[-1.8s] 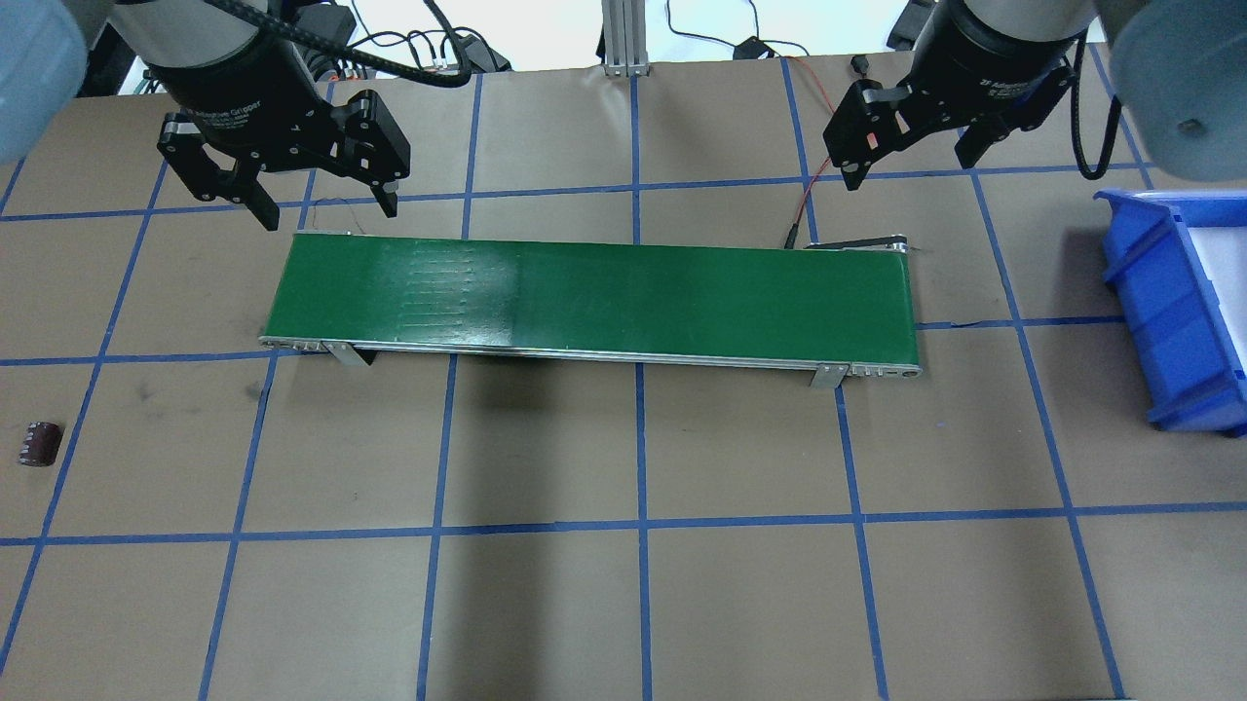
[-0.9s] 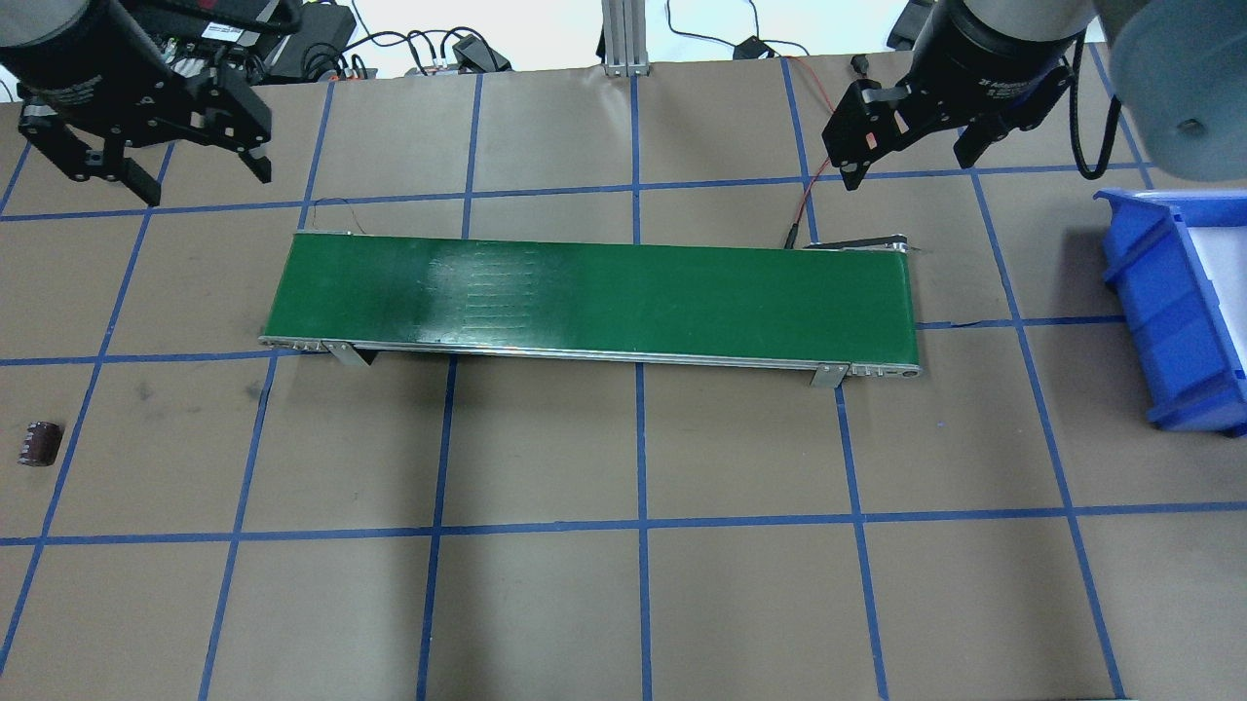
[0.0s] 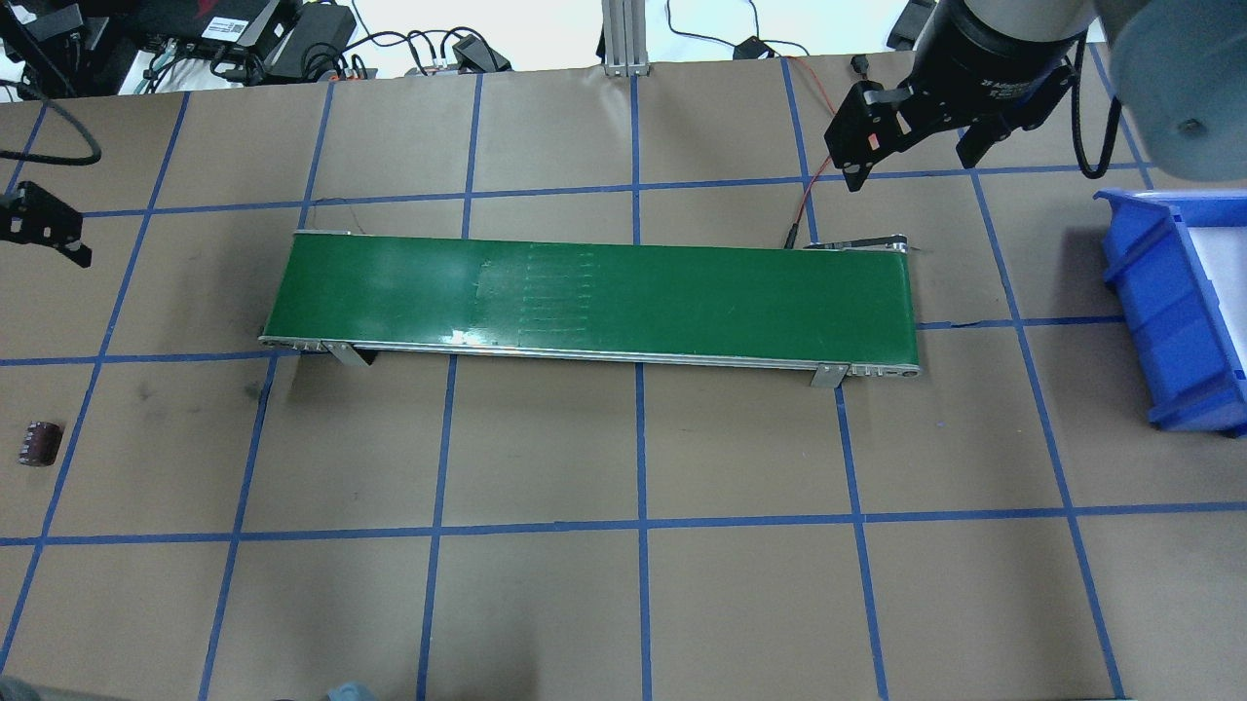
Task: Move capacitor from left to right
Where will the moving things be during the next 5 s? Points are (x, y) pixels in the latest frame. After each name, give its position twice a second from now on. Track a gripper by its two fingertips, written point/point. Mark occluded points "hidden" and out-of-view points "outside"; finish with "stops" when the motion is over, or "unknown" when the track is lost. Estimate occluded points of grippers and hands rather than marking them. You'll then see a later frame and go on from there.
small dark capacitor: (41, 444) (41, 444) (41, 444) (41, 444) (41, 444) (34, 441) (24, 413) (109, 311) (220, 256) (290, 258) (320, 267)
robot's left gripper: (5, 278)/(89, 261) outside/(39, 349) outside/(51, 405) (6, 440)/(74, 433) (16, 447)/(74, 443) (33, 448)/(68, 445) (14, 428)/(41, 426) (89, 296)/(117, 298) (221, 247)/(249, 247) (285, 259)/(312, 255) (314, 271)/(338, 270)

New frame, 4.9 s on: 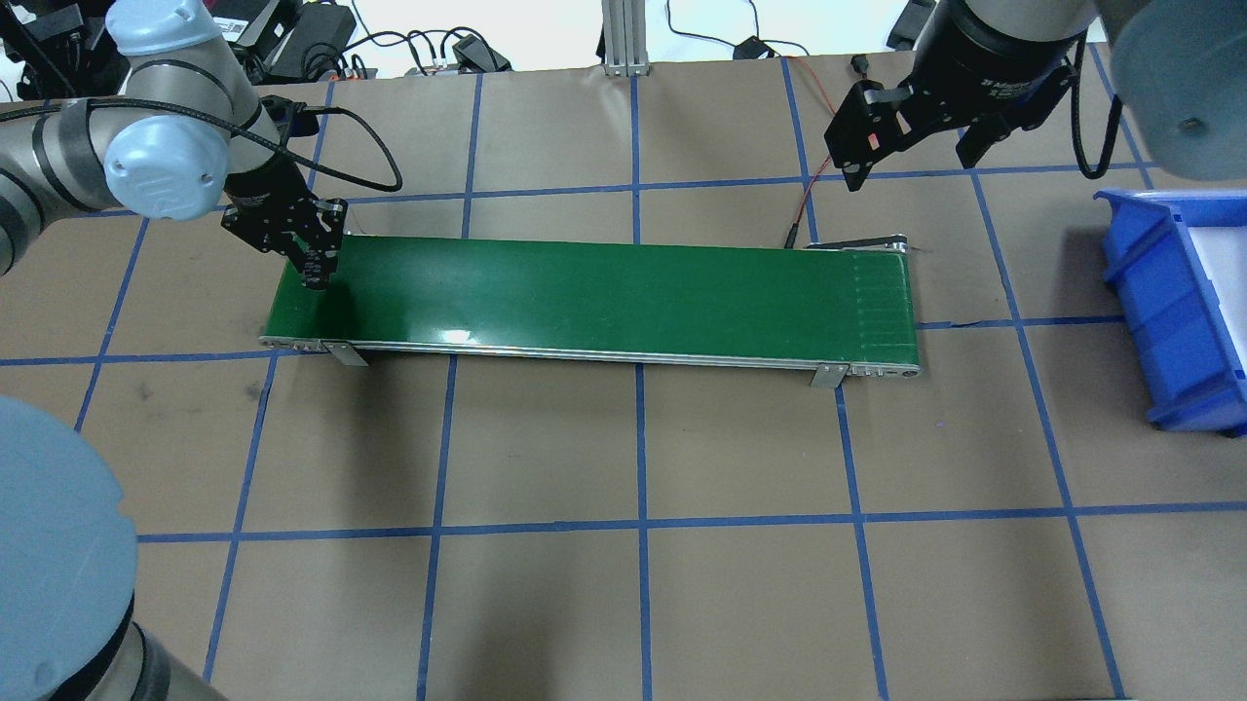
small dark capacitor: (318, 267) (335, 265) (366, 259) (407, 261) (447, 261) (478, 263) (512, 264) (546, 265) (581, 266) (616, 267) (650, 268)
robot's left gripper: (309, 270)/(334, 269) (328, 273)/(352, 273) (347, 247)/(388, 245) (321, 237)/(398, 230) (273, 253)/(368, 241) (257, 245)/(358, 238) (256, 244)/(357, 237) (255, 222)/(356, 215) (261, 216)/(362, 210) stops
robot's right gripper: (855, 176)/(959, 155) (854, 176)/(959, 156) (856, 175)/(960, 154) (854, 175)/(958, 155) (854, 179)/(958, 158) (836, 197)/(933, 179) (799, 231)/(880, 218) (787, 241)/(858, 239) (782, 260)/(849, 262) (779, 271)/(845, 275) (777, 278)/(843, 284)

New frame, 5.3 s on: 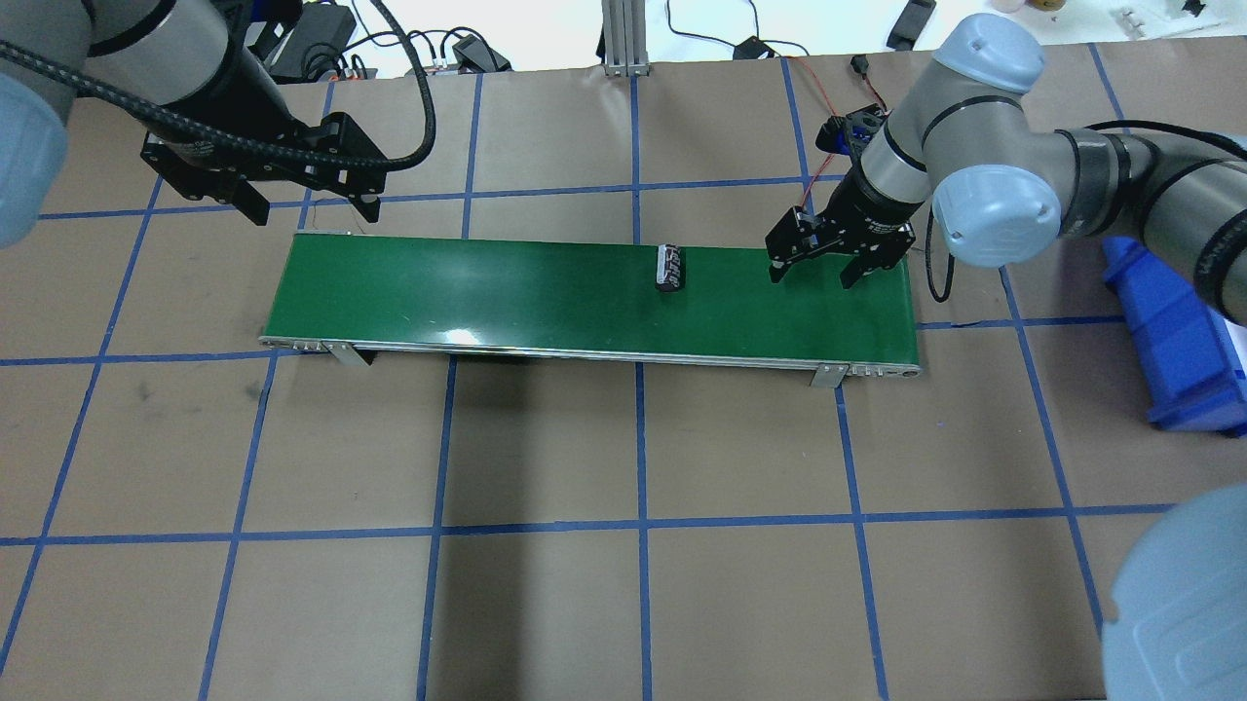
small dark capacitor: (670, 269) (706, 270) (741, 271) (776, 273) (810, 274) (846, 259) (1005, 212) hidden hidden hidden hidden
robot's right gripper: (776, 276)/(842, 282) (773, 269)/(839, 278) (766, 264)/(833, 277) (761, 270)/(826, 284) (777, 283)/(832, 291) (821, 274)/(846, 276) (1002, 225)/(1029, 223) (1245, 211)/outside outside outside (1215, 221)/outside

